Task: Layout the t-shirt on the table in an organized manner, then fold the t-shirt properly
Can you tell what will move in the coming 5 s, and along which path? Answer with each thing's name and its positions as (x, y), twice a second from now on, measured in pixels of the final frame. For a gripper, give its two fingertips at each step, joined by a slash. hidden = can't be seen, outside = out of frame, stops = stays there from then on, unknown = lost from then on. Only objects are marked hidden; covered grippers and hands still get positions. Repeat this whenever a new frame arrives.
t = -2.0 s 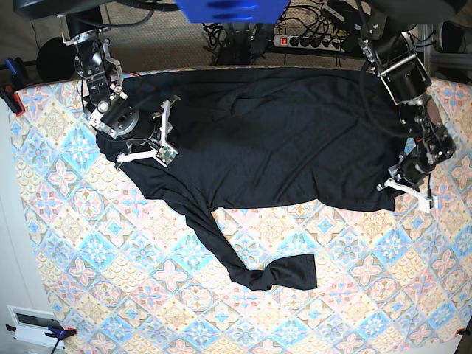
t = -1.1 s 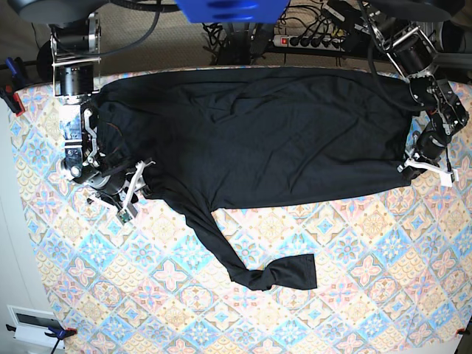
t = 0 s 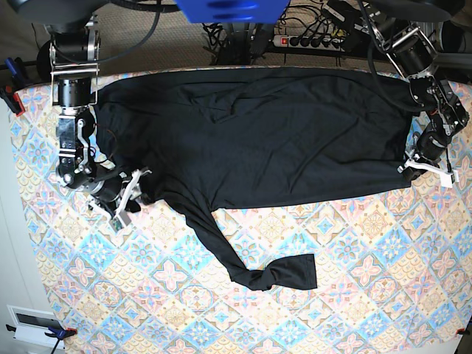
black long-sleeved t-shirt: (255, 143) (255, 143) (255, 143) (257, 142) (258, 135) (258, 131) stops
robot's left gripper: (407, 180)/(406, 180) (407, 180)/(406, 180) (407, 181)/(406, 182) (410, 190)/(409, 190) (422, 180)/(422, 180) (433, 169)/(432, 169) (422, 165)/(421, 165) stops
robot's right gripper: (150, 194)/(139, 201) (153, 186)/(139, 193) (146, 184)/(145, 184) (156, 184)/(155, 185) (141, 166)/(140, 166) (123, 148)/(122, 148) (148, 163)/(138, 172) (146, 158)/(137, 165) (149, 153)/(136, 162) (168, 159)/(155, 167) (182, 154)/(171, 161)

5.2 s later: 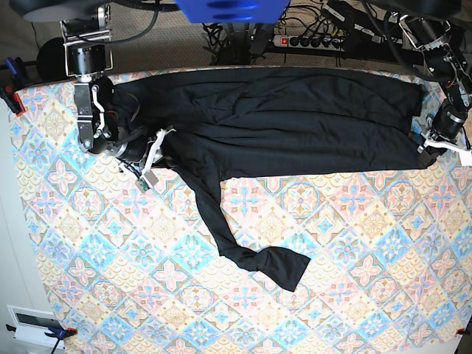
black long-sleeved t-shirt: (261, 131) (263, 131) (263, 131) (263, 131) (263, 131) (263, 131) (263, 131) (263, 131) (262, 131) (259, 127) (254, 121)
robot's left gripper: (422, 167)/(421, 168) (423, 168)/(422, 169) (423, 171)/(423, 172) (418, 170)/(418, 171) (419, 171)/(419, 172) (419, 172)/(419, 172) (419, 168)/(418, 169) (419, 173)/(419, 173) (422, 179)/(421, 180) (428, 173)/(428, 173) (428, 151)/(427, 152)
robot's right gripper: (178, 156)/(176, 157) (182, 167)/(181, 169) (174, 152)/(173, 153) (165, 166)/(153, 175) (171, 156)/(160, 165) (162, 155)/(149, 165) (162, 144)/(149, 153) (154, 156)/(153, 157) (154, 156)/(153, 157) (128, 141)/(127, 141) (119, 135)/(118, 136)

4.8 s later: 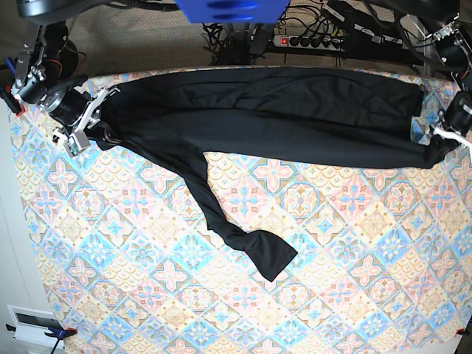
black long-sleeved t-shirt: (257, 124) (251, 117) (250, 116) (250, 116) (250, 116) (250, 116) (250, 116) (250, 116) (250, 115) (254, 111) (254, 110)
robot's left gripper: (429, 165)/(428, 165) (428, 140)/(427, 140) (401, 130)/(401, 130) (410, 131)/(401, 132) (428, 160)/(420, 163) (410, 171)/(401, 172) (408, 170)/(399, 171) (408, 170)/(399, 171) (408, 170)/(399, 171) (409, 170)/(400, 171) (379, 183)/(369, 183)
robot's right gripper: (119, 136)/(118, 136) (119, 128)/(118, 128) (117, 114)/(116, 114) (108, 116)/(97, 125) (135, 162)/(122, 171) (180, 184)/(168, 191) (196, 178)/(185, 187) (199, 169)/(189, 178) (196, 170)/(195, 171) (233, 109)/(232, 110) (239, 100)/(235, 106)

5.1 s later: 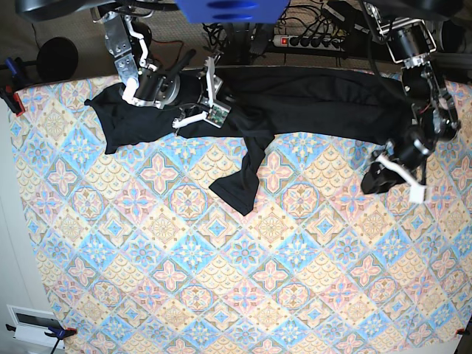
robot's left gripper: (372, 191)/(362, 190) (272, 206)/(262, 201) (237, 190)/(227, 184) (259, 210)/(259, 210) (267, 197)/(255, 195) (234, 185)/(216, 181) (247, 205)/(246, 205) (288, 173)/(287, 172) (389, 127)/(388, 127) (405, 122)/(404, 122) (410, 114)/(397, 114)
robot's right gripper: (234, 97)/(228, 107) (204, 117)/(193, 130) (201, 119)/(190, 132) (188, 126)/(177, 138) (191, 136)/(179, 148) (191, 137)/(179, 149) (191, 138)/(179, 150) (191, 139)/(179, 151) (193, 140)/(181, 152) (207, 131)/(196, 144) (206, 132)/(194, 145)

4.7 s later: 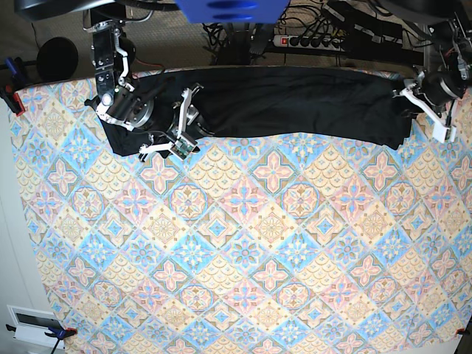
black long-sleeved t-shirt: (260, 105) (260, 105) (260, 105) (260, 105) (271, 110) (284, 115) (288, 118) (280, 117) stops
robot's left gripper: (402, 115)/(395, 114) (441, 119)/(429, 123) (419, 115)/(403, 118) (395, 114)/(380, 114) (409, 129)/(407, 130) (463, 151)/(461, 152) (393, 140)/(390, 140) (347, 131)/(344, 131) (342, 133)/(332, 132) (394, 144)/(382, 145) (400, 135)/(388, 138)
robot's right gripper: (206, 132)/(195, 145) (206, 132)/(194, 145) (206, 132)/(195, 145) (206, 133)/(194, 145) (205, 142)/(194, 155) (204, 143)/(193, 156) (195, 149)/(183, 161) (187, 153)/(174, 164) (187, 152)/(174, 164) (177, 135)/(165, 146) (189, 109)/(176, 118)

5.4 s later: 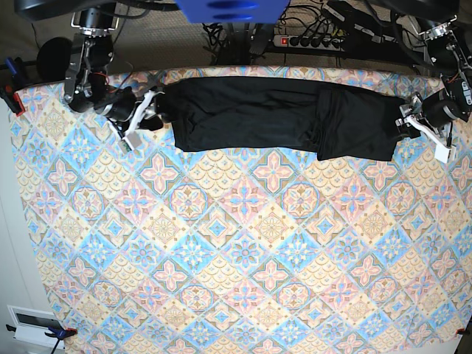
black long-sleeved t-shirt: (282, 117) (285, 117) (287, 117) (291, 117) (285, 119) (245, 131) (231, 142) (245, 141) (255, 139) (267, 136) (273, 136)
robot's left gripper: (401, 136)/(388, 138) (402, 138)/(389, 141) (402, 138)/(389, 141) (401, 139)/(389, 141) (398, 142)/(385, 145) (385, 139)/(373, 142) (349, 141)/(336, 142) (341, 142)/(328, 143) (343, 141)/(329, 142) stops
robot's right gripper: (173, 113)/(160, 120) (184, 111)/(171, 118) (207, 107)/(195, 114) (218, 108)/(207, 114) (204, 107)/(203, 108) (153, 153)/(152, 153) (127, 176)/(126, 177) (197, 184)/(196, 186) (246, 168)/(245, 169) (287, 173)/(286, 175) (311, 145)/(310, 146)

